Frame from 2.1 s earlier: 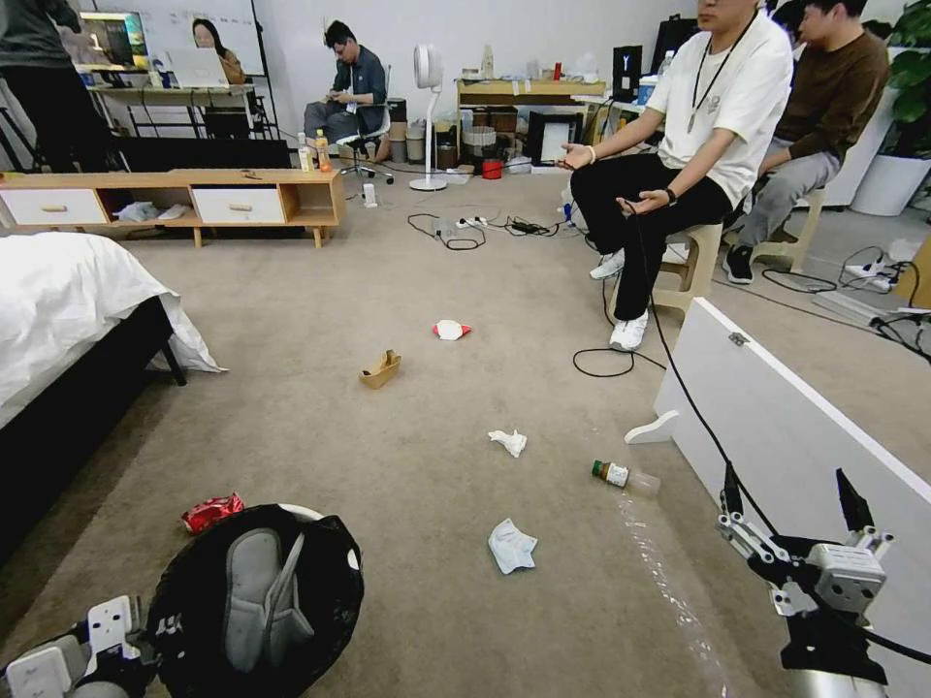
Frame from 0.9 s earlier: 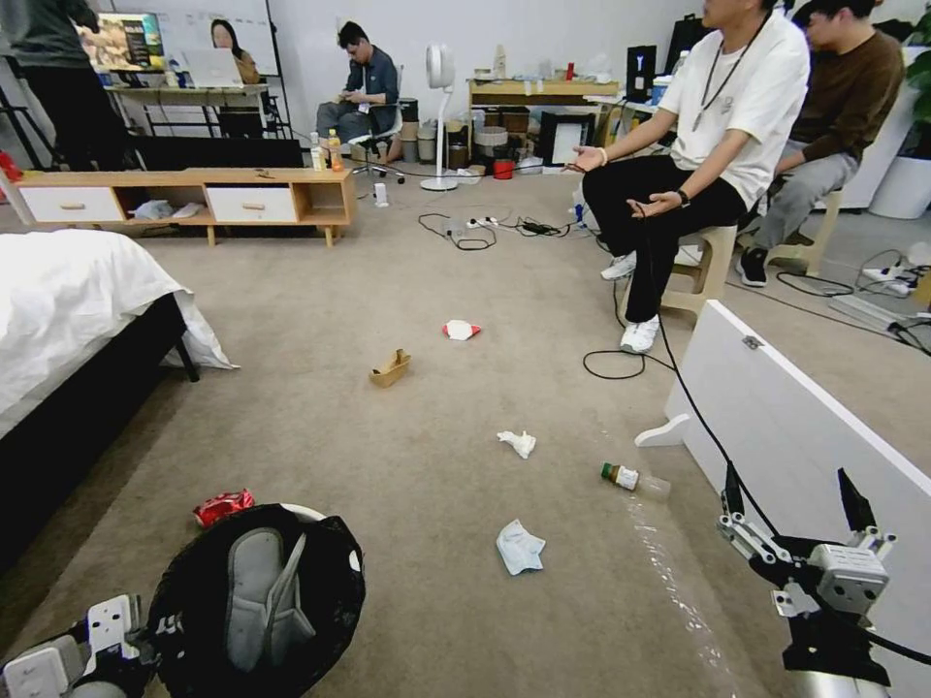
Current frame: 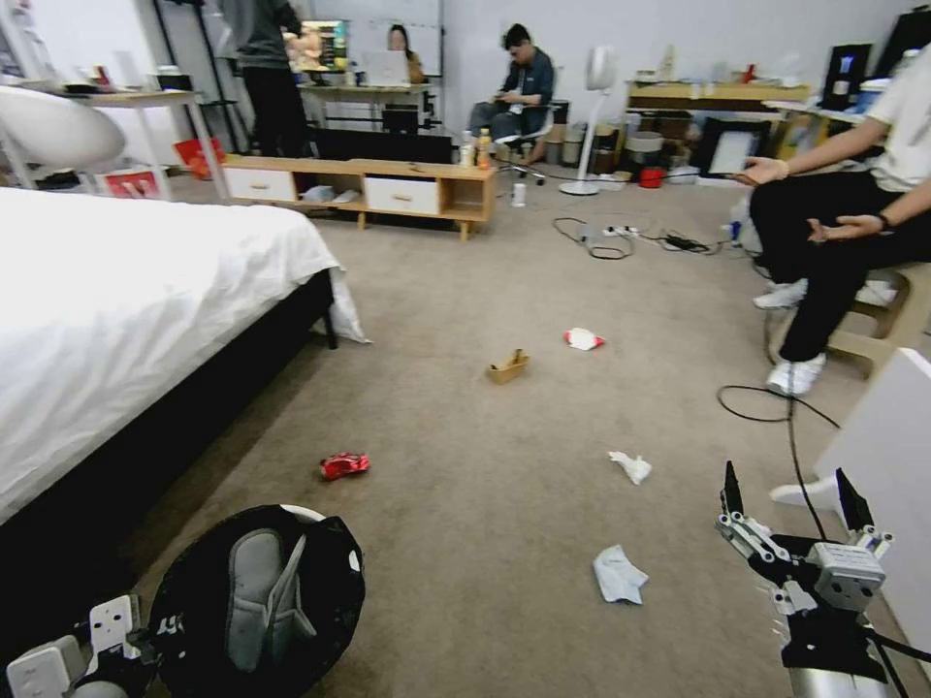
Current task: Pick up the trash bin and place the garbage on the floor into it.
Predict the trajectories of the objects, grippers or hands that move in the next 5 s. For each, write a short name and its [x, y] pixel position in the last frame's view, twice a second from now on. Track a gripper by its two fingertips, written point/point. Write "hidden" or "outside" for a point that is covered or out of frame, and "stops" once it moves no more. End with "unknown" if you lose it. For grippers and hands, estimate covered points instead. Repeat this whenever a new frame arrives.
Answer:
trash bin with black liner: [258, 601] [256, 601] [253, 602] [253, 602] [253, 602] [252, 604] [255, 606] [255, 607] [250, 609] [238, 613] [230, 616]
light blue face mask: [620, 574] [650, 588] [652, 593] [663, 623] [675, 650] stops
robot's left gripper: [179, 610]/[181, 609] [179, 610]/[180, 610] [175, 612]/[177, 611] [176, 612]/[178, 611] [175, 613]/[177, 612] [173, 614]/[175, 614] [177, 618]/[178, 617] [182, 621]/[184, 621] [172, 626]/[174, 625] [156, 638]/[158, 637] [149, 648]/[152, 647]
robot's right gripper: [839, 481]/[730, 471] [842, 481]/[733, 470] [843, 480]/[734, 470] [844, 480]/[735, 471] [846, 479]/[737, 470] [847, 528]/[743, 514] [811, 590]/[716, 578] [778, 624]/[690, 617] [723, 646]/[649, 636] [697, 638]/[631, 630] [697, 663]/[633, 654]

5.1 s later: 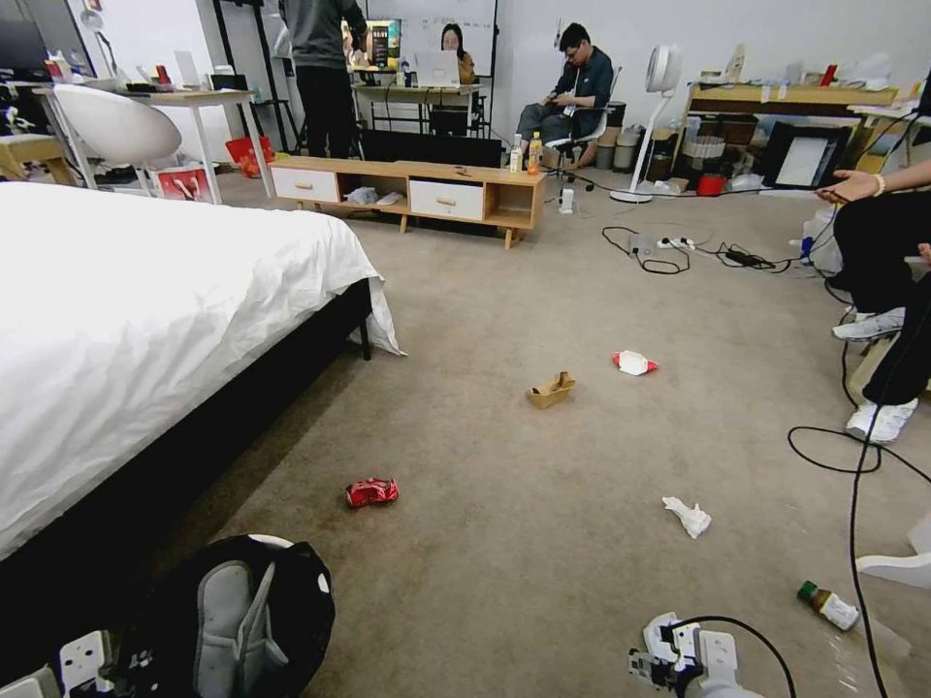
light blue face mask: [675, 650] [675, 650] [675, 650] [675, 650] [675, 650] [675, 650] [675, 650] [675, 650] [675, 649] [677, 653] [693, 628]
robot's left gripper: [148, 648]/[150, 648] [148, 652]/[149, 651] [145, 653]/[147, 652] [143, 655]/[145, 654] [135, 660]/[137, 659] [135, 662]/[137, 661] [132, 664]/[134, 663] [132, 666]/[135, 665] [136, 666]/[138, 665] [139, 664]/[141, 662] [144, 652]/[146, 651]
robot's right gripper: [697, 664]/[634, 655] [692, 661]/[630, 649] [693, 661]/[632, 649] [703, 671]/[642, 656] [699, 670]/[640, 655] [703, 669]/[645, 653] [689, 662]/[637, 648] [688, 664]/[643, 652] [680, 666]/[655, 660] [677, 673]/[677, 673] [690, 653]/[689, 653]

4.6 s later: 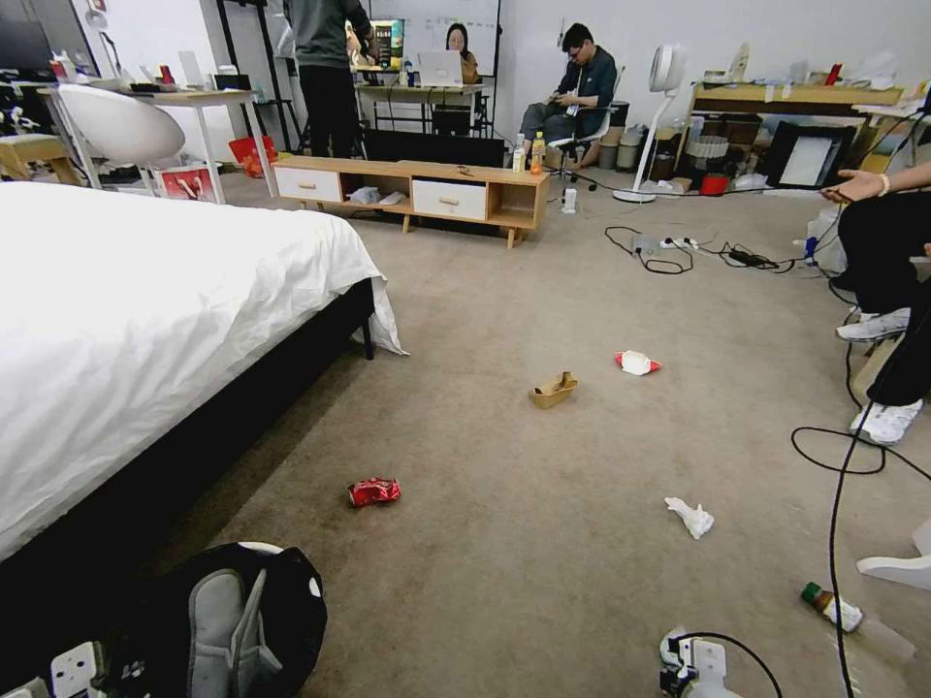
trash bin with black liner: [221, 619] [227, 615] [231, 611] [241, 605] [250, 601] [257, 599] [263, 595] [267, 590] [271, 584] stops
light blue face mask: [678, 654] [697, 621] [691, 525] [593, 452] [487, 414] [388, 445] [340, 492] [325, 521] [310, 550] [315, 558] [319, 576]
robot's left gripper: [140, 661]/[142, 660] [144, 649]/[146, 648] [148, 636]/[150, 636] [160, 621]/[162, 620] [167, 615]/[169, 614] [177, 610]/[179, 609] [183, 601]/[185, 600] [185, 591]/[187, 590] [198, 585]/[200, 585] [207, 585]/[209, 584] [206, 586]/[208, 586]
robot's right gripper: [679, 672]/[679, 672] [695, 642]/[695, 642] [685, 538]/[685, 538] [596, 453]/[595, 453] [459, 417]/[458, 417] [380, 459]/[380, 459] [322, 534]/[321, 534] [293, 574]/[292, 574] [305, 584]/[305, 584] [321, 582]/[320, 582] [336, 566]/[305, 581]

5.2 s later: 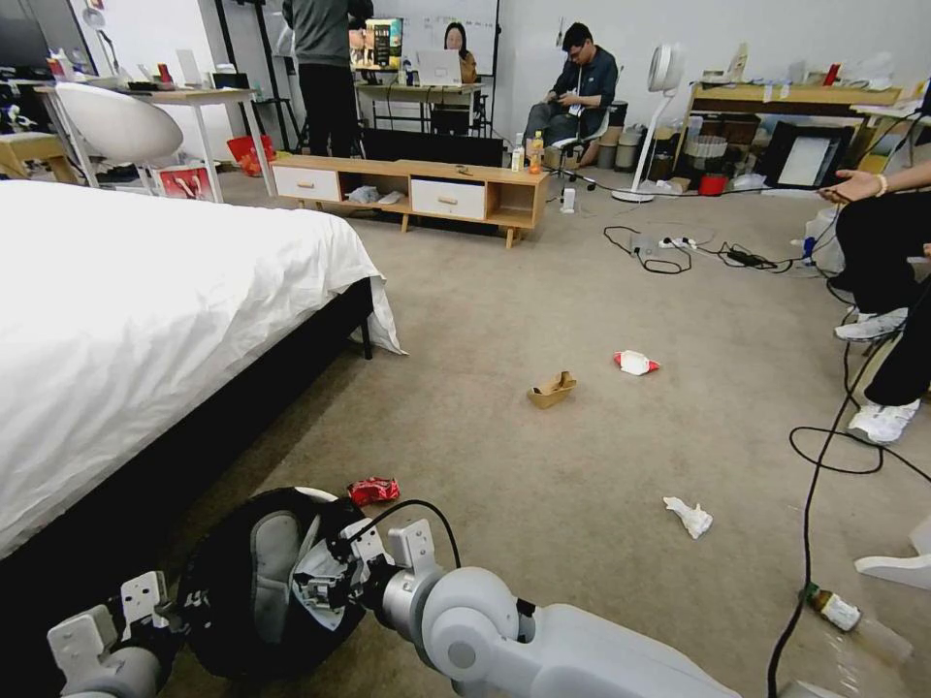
trash bin with black liner: [275, 585] [274, 588] [271, 593] [255, 603] [253, 608] [250, 612] [259, 614] [264, 614] stops
light blue face mask: [320, 586] [316, 593] [311, 601] [290, 622] [284, 643] [278, 663] [285, 666] [292, 667] stops
robot's left gripper: [205, 587]/[207, 586] [205, 590]/[207, 589] [201, 594]/[202, 593] [174, 614]/[176, 613] [166, 630]/[168, 629] [172, 637]/[174, 636] [178, 640]/[180, 639] [190, 641]/[192, 640] stops
robot's right gripper: [343, 560]/[298, 582] [363, 540]/[300, 570] [429, 485]/[368, 509] [544, 401]/[482, 410] [766, 344]/[684, 350] [859, 409]/[749, 403] [878, 455]/[765, 442] [870, 472]/[755, 458] [851, 485]/[739, 472] stops

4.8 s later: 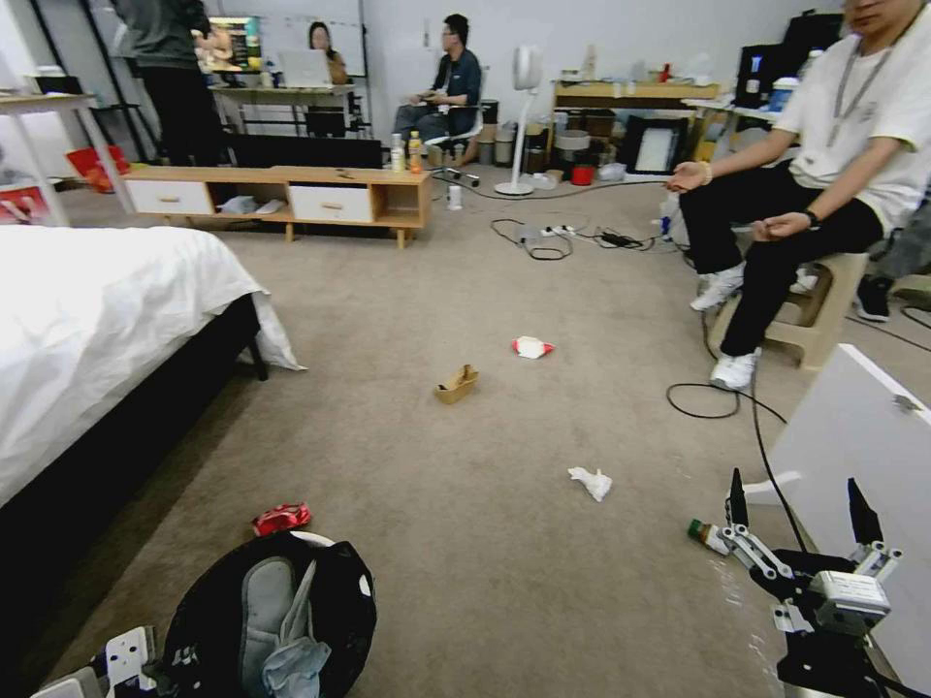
trash bin with black liner: [268, 615] [266, 615] [266, 615] [266, 614] [266, 614] [264, 614] [263, 614] [279, 618] [297, 623] [306, 625] [308, 626]
light blue face mask: [295, 669] [294, 670] [294, 670] [293, 669] [293, 668] [290, 666] [289, 667] [303, 673] [318, 679] [326, 682] [328, 684]
robot's left gripper: [194, 643]/[196, 642] [190, 645]/[192, 645] [191, 645]/[192, 644] [193, 644]/[195, 643] [190, 641]/[192, 641] [187, 639]/[189, 638] [190, 640]/[192, 639] [194, 645]/[196, 644] [230, 657]/[232, 656] stops
robot's right gripper: [852, 491]/[738, 479] [845, 491]/[732, 480] [842, 494]/[730, 483] [840, 494]/[729, 483] [838, 489]/[726, 481] [823, 491]/[714, 485] stops

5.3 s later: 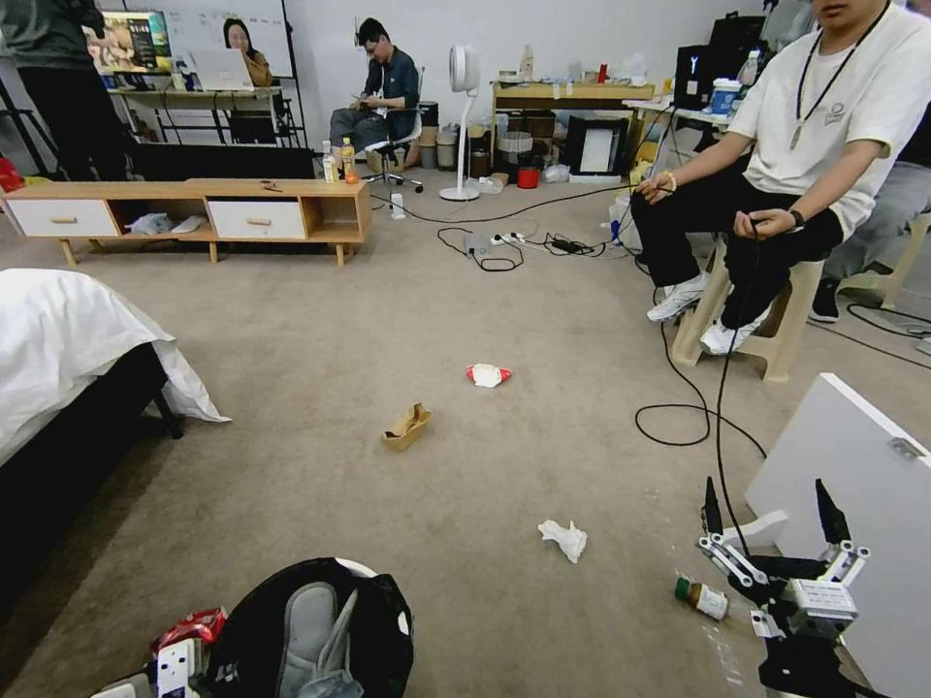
robot's right gripper: [818, 491]/[711, 487] [820, 492]/[712, 488] [820, 490]/[711, 488] [820, 490]/[712, 487] [819, 489]/[711, 487] [807, 488]/[705, 484] [757, 501]/[670, 501] [735, 506]/[651, 524] [697, 544]/[630, 577] [743, 556]/[677, 579] [753, 559]/[685, 573]

